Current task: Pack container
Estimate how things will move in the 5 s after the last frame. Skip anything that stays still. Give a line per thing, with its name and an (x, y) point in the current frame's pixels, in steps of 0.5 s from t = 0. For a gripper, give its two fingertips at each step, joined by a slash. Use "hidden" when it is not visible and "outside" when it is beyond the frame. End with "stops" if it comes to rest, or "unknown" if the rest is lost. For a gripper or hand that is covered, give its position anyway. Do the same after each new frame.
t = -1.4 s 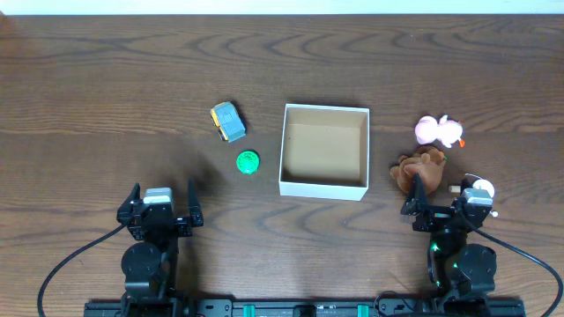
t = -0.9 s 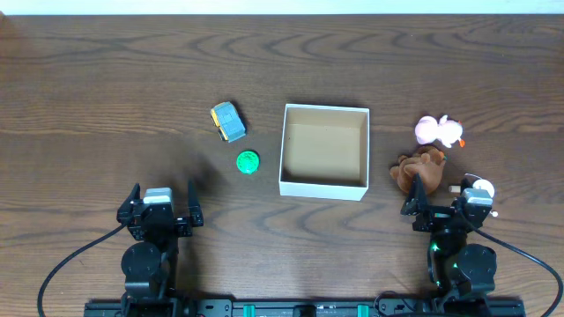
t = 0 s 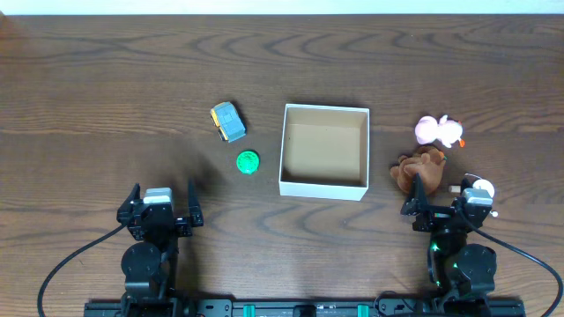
robot's right gripper: (418, 175)/(463, 180) (418, 175)/(463, 180) (418, 175)/(463, 180) (418, 175)/(463, 180) (418, 175)/(463, 180) (421, 174)/(464, 181) (435, 138)/(484, 150) (434, 97)/(484, 110) (426, 120)/(471, 140) (426, 135)/(455, 165) (412, 152)/(439, 185)

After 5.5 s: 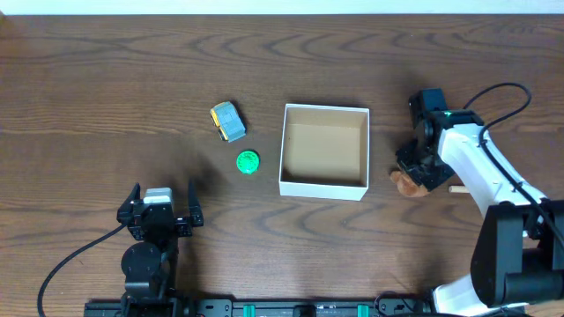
brown plush toy: (418, 173) (402, 114) (350, 123) (336, 145) (342, 155) (345, 157) (344, 155) (344, 153) (343, 155) (342, 158) (343, 161)
robot's right gripper: (416, 178)/(418, 179) (401, 115)/(403, 116) (339, 122)/(342, 122) (336, 151)/(339, 151) (347, 155)/(349, 155) (350, 160)/(353, 160) (347, 155)/(349, 155) (346, 154)/(349, 154) (345, 159)/(347, 159) stops

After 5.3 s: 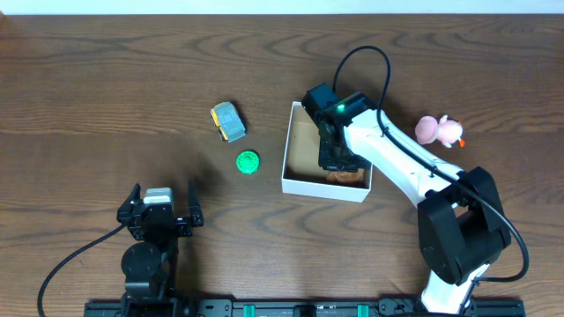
white cardboard box: (328, 151) (328, 151) (328, 151) (328, 151) (328, 151) (328, 151) (329, 153) (330, 156) (335, 157) stops
robot's right gripper: (345, 166)/(348, 166) (344, 167)/(346, 168) (345, 170)/(347, 170) (347, 176)/(350, 176) (336, 175)/(361, 177) (332, 167)/(360, 169) (349, 177)/(351, 177) (331, 185)/(365, 188) (331, 176)/(370, 178) (330, 155)/(368, 157) (321, 129)/(357, 128)

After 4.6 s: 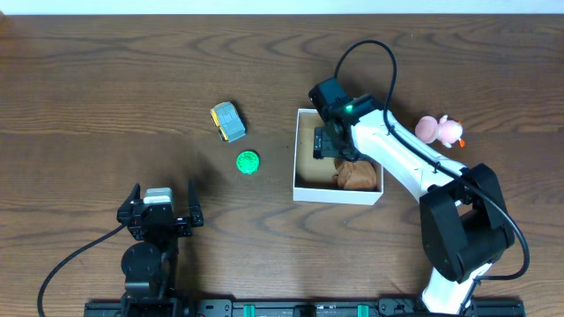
pink and white toy duck: (439, 131) (439, 131) (439, 131) (439, 131) (439, 131) (438, 132) (430, 119) (405, 96) (374, 101) (360, 109) (354, 119)
robot's right gripper: (327, 149)/(364, 151) (322, 120)/(358, 119) (402, 77)/(445, 90) (473, 68)/(502, 102) (445, 111)/(465, 142) (437, 127)/(448, 143) (441, 125)/(441, 125) (405, 89)/(405, 89) (370, 75)/(370, 75) (357, 107)/(357, 107) (352, 116)/(352, 116)

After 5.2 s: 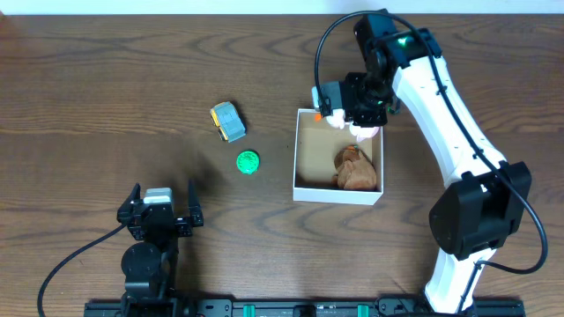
pink and white toy duck: (351, 122) (350, 139) (352, 139) (355, 144) (352, 140) stops
robot's right gripper: (347, 119)/(347, 119) (348, 136)/(347, 136) (351, 138)/(351, 134) (357, 148)/(353, 123) (353, 145)/(352, 114) (361, 121)/(376, 106) (446, 86)/(492, 104) (481, 109)/(499, 134) (462, 158)/(469, 178) (461, 183)/(467, 203) (466, 178)/(473, 200)

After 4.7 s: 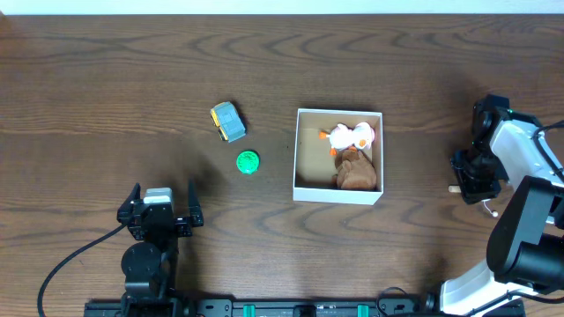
white rattle drum with wooden handle: (477, 190) (477, 190) (477, 190) (478, 192) (479, 190) (462, 139) (405, 61) (368, 96) (362, 125) (361, 136) (360, 138)
robot's right gripper: (465, 181)/(471, 203) (465, 177)/(471, 200) (464, 182)/(468, 198) (463, 182)/(466, 198) (463, 193)/(463, 196) (471, 144)/(472, 146) (397, 75)/(400, 75) (360, 119)/(363, 119) (365, 144)/(368, 144) (354, 142)/(375, 142) (383, 93)/(408, 97)

